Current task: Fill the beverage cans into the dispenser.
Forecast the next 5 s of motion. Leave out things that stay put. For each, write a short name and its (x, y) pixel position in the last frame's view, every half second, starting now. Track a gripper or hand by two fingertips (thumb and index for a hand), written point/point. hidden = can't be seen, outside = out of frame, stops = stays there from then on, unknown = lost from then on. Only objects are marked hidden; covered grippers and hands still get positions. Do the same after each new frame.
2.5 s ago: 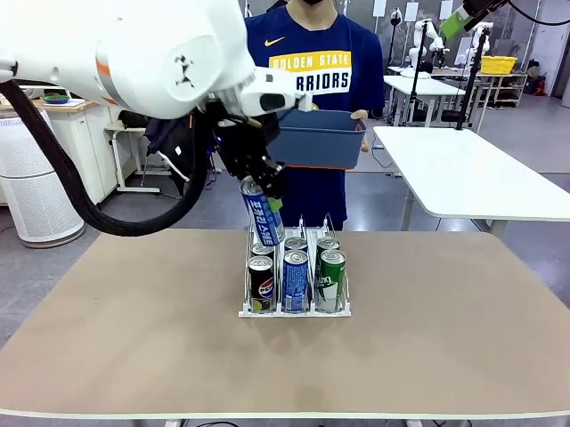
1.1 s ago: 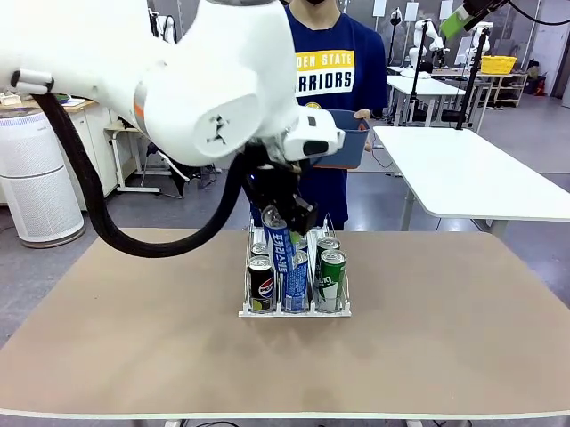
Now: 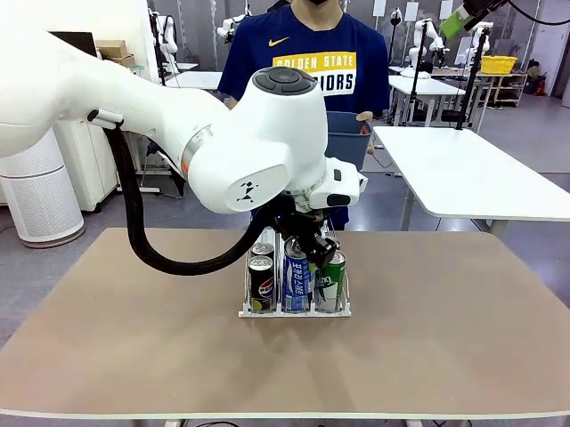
blue Pocari Sweat can: (297, 270) (294, 274) (291, 278) (291, 271) (292, 273) (295, 279) stops
blue Pocari Sweat can: (295, 281) hidden hidden hidden hidden (293, 264) stops
robot's left gripper: (314, 267)/(295, 250) (313, 272)/(293, 254) (306, 275)/(287, 259) (305, 267)/(286, 253) (304, 264)/(286, 250) (308, 276)/(290, 263) (311, 278)/(292, 266) (313, 277)/(291, 263) (320, 257)/(289, 235) (319, 254)/(288, 232) (321, 251)/(290, 229)

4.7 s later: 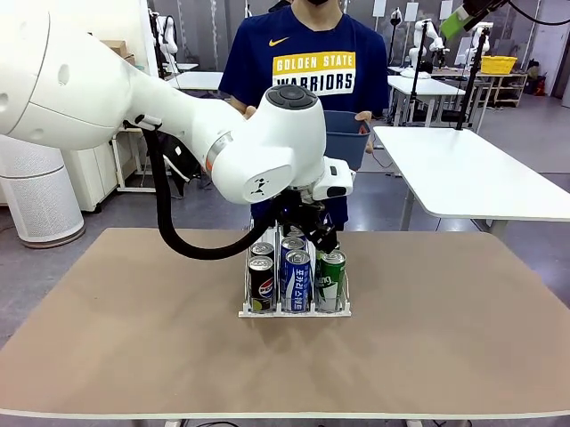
black Pepsi can: hidden hidden hidden hidden hidden hidden (289, 100) (267, 54) (236, 56) (219, 82) (214, 98)
blue-gray plastic basket: (313, 140) (313, 141) (311, 138) (309, 136) (308, 136) (309, 138) (309, 138) (308, 133) (307, 130) (303, 129) (302, 129)
hand on the left: (265, 118)/(254, 141) outside (264, 116)/(253, 138) (270, 108)/(259, 120) (284, 118)/(286, 121) (285, 116)/(292, 120) (278, 97)/(284, 101) (263, 64)/(260, 61) (243, 67)/(229, 71) (234, 88)/(215, 101) (232, 102)/(211, 118)
hand on the right: (355, 117)/(367, 144) (355, 117)/(367, 144) (353, 116)/(366, 143) (351, 115)/(365, 141) (349, 114)/(363, 141) (350, 115)/(364, 142) (350, 116)/(364, 143) (351, 113)/(364, 141) (352, 111)/(364, 138) (346, 111)/(358, 138) (343, 112)/(355, 139)
robot's left gripper: (319, 255)/(288, 232) (323, 236)/(291, 216) (275, 186)/(243, 170) (233, 117)/(199, 102) (219, 94)/(185, 79) (221, 96)/(187, 81) (215, 63)/(179, 49) (210, 48)/(177, 32) stops

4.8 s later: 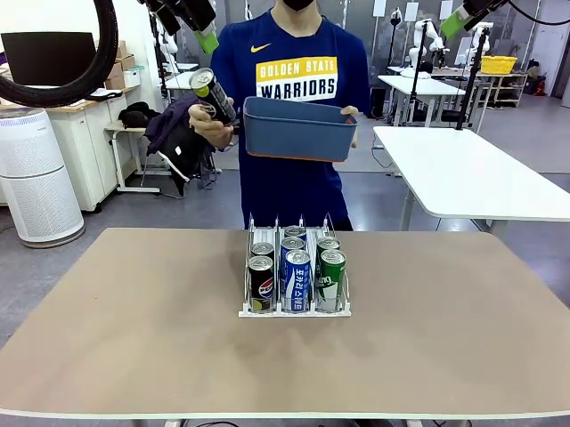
hand on the right: (341, 112)/(354, 139) (345, 112)/(358, 139) (352, 106)/(366, 134) (353, 109)/(365, 136) stops
robot's left gripper: (211, 48)/(178, 32) (211, 48)/(178, 32) (210, 49)/(178, 32) (207, 64)/(176, 46) (207, 68)/(180, 47) (215, 76)/(188, 55) (216, 75)/(190, 55) (218, 81)/(191, 62) (220, 99)/(194, 82) (223, 102)/(197, 85) (223, 104)/(198, 86)

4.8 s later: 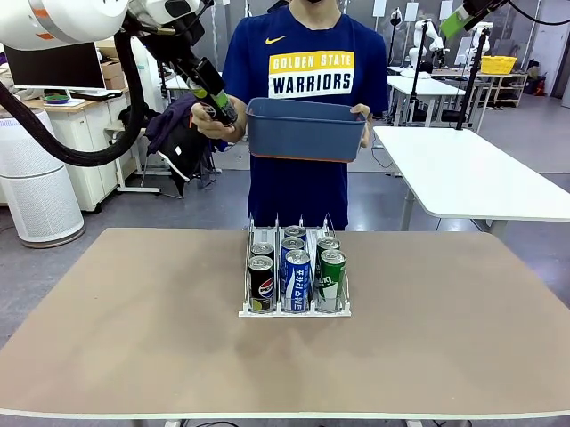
hand on the left: (232, 101)/(210, 118) (232, 101)/(210, 119) (233, 102)/(211, 119) (233, 102)/(213, 120) (232, 102)/(211, 120) (233, 102)/(213, 122) (235, 97)/(209, 131) (236, 91)/(205, 142) (216, 107)/(191, 162) (227, 109)/(218, 159) (249, 106)/(247, 143)
hand on the right: (351, 110)/(362, 139) (351, 110)/(362, 139) (352, 110)/(364, 139) (352, 110)/(365, 139) (351, 110)/(363, 139) (351, 110)/(363, 139) (349, 110)/(361, 138) (346, 109)/(358, 137) (340, 115)/(352, 143) (341, 112)/(354, 140) (349, 108)/(362, 136)
robot's left gripper: (223, 102)/(197, 85) (223, 106)/(198, 89) (216, 101)/(214, 100) (220, 104)/(205, 94) stops

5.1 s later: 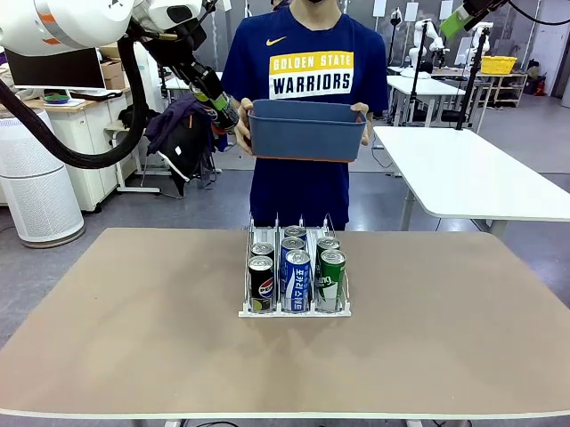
black Pepsi can: (215, 103) (216, 104) (221, 112) (235, 137) (249, 162) (258, 179) (261, 192) (273, 231) (276, 271) (259, 291) (259, 290)
robot's left gripper: (221, 105)/(206, 95) (221, 105)/(206, 95) (227, 116)/(211, 107) (246, 149)/(227, 140) (269, 179)/(249, 171) (267, 176)/(248, 168) (271, 189)/(250, 181) (290, 234)/(266, 220) (290, 279)/(268, 263) (271, 295)/(250, 279) (271, 296)/(250, 280)

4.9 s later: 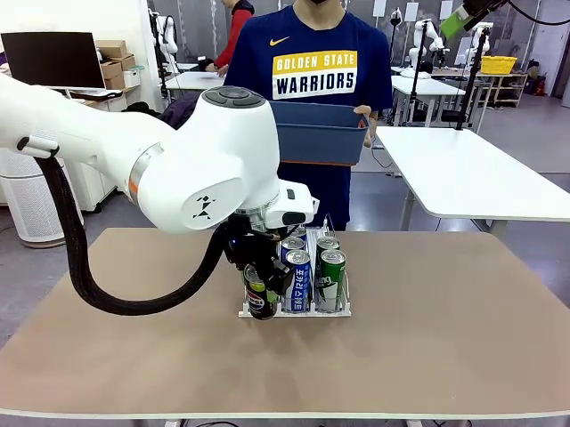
black Pepsi can: (260, 292) (256, 284) (256, 282) (256, 276) (258, 273) (259, 275) (260, 278) (260, 282) stops
robot's left gripper: (272, 297)/(251, 281) (267, 285)/(246, 271) (264, 282)/(244, 268) (265, 278)/(245, 265) (265, 276)/(245, 265) (271, 278)/(251, 268) (269, 279)/(250, 271) (268, 283)/(249, 274) (268, 283)/(250, 274) (268, 283)/(250, 274) (273, 283)/(245, 270)

